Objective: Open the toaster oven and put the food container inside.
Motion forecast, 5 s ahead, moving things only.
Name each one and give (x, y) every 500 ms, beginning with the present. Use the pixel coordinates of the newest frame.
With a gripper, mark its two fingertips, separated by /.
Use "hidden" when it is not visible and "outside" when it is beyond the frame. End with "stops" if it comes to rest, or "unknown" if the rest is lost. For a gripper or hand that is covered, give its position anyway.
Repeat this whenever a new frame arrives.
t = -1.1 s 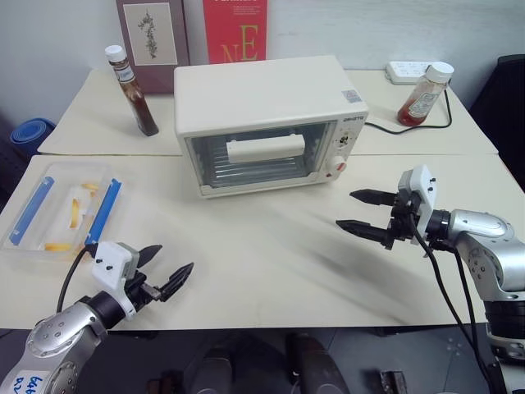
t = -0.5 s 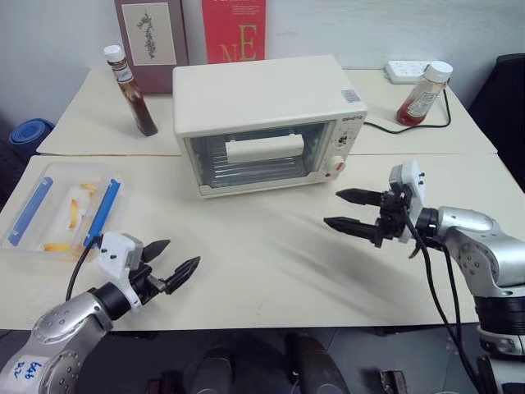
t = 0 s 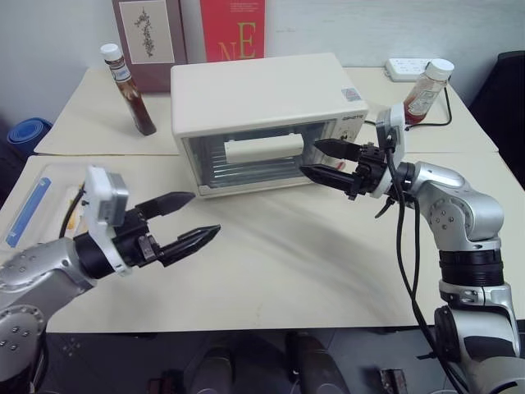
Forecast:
glass toaster oven door: (259, 158) (260, 174) (261, 195) (262, 208) (263, 222) (262, 222) (266, 221) (262, 222) (262, 222) (263, 222) (268, 221)
clear food container with blue clips and fries: (61, 214) (58, 216) (53, 218) (56, 217) (60, 216) (57, 217) (63, 213) (58, 215) (61, 211) (83, 206) (163, 206)
left gripper: (195, 195)/(221, 227) (184, 169)/(208, 194) (195, 166)/(209, 179) (217, 208)/(221, 211) (200, 236)/(208, 240) (98, 241)/(119, 250) (24, 228)/(32, 233) (47, 231)/(55, 236) (50, 234)/(55, 239) (51, 224)/(54, 228) (115, 209)/(119, 212)
right gripper: (313, 144)/(299, 168) (295, 168)/(285, 197) (296, 203)/(288, 237) (311, 210)/(306, 249) (331, 201)/(332, 246) (292, 196)/(304, 240) (280, 197)/(295, 240) (286, 199)/(295, 239) (292, 197)/(300, 238) (317, 201)/(324, 241) (347, 210)/(349, 249)

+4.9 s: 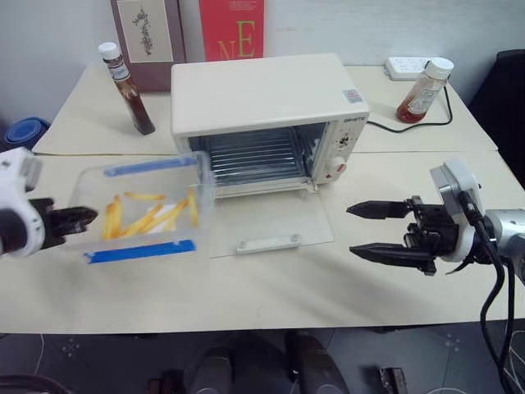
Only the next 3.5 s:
clear food container with blue clips and fries: (141, 208) (250, 199) (262, 211) (262, 211) (266, 185) (256, 154) stops
left gripper: (94, 211)/(98, 214) (202, 200)/(205, 204) (227, 178)/(231, 183) (206, 209)/(212, 222) (232, 213)/(237, 220) (241, 185)/(244, 188) (226, 180)/(230, 189) (167, 204)/(174, 236)
right gripper: (346, 210)/(349, 249) (351, 209)/(345, 248) (355, 204)/(343, 240) (336, 242)/(335, 250) (308, 215)/(309, 220) (285, 181)/(287, 185) (292, 185)/(294, 188) (320, 259)/(322, 263)

